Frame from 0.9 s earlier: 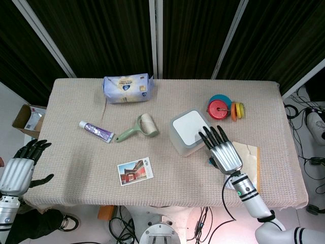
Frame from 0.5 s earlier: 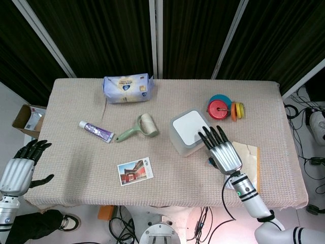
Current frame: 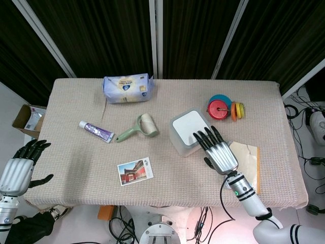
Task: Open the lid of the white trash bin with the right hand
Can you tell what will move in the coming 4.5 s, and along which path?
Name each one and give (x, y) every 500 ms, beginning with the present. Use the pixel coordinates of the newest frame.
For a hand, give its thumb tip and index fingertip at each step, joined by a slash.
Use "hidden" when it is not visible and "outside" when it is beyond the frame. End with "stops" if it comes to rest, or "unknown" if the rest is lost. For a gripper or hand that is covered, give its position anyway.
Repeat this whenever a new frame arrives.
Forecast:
white trash bin lid: (191, 128) (190, 126) (187, 117) (185, 113) stops
blue snack packet: hidden hidden (216, 157) (216, 157) (216, 157) (218, 160) (222, 158) (217, 138) (196, 129) (187, 137)
right robot hand: (205, 158)/(193, 133) (206, 157)/(196, 133) (216, 155)/(210, 129) (225, 163)/(219, 137) (221, 169)/(214, 143) (216, 167)/(210, 151) (217, 160)/(216, 151) (211, 141)/(210, 132) (195, 133)/(193, 121) (209, 147)/(207, 115)

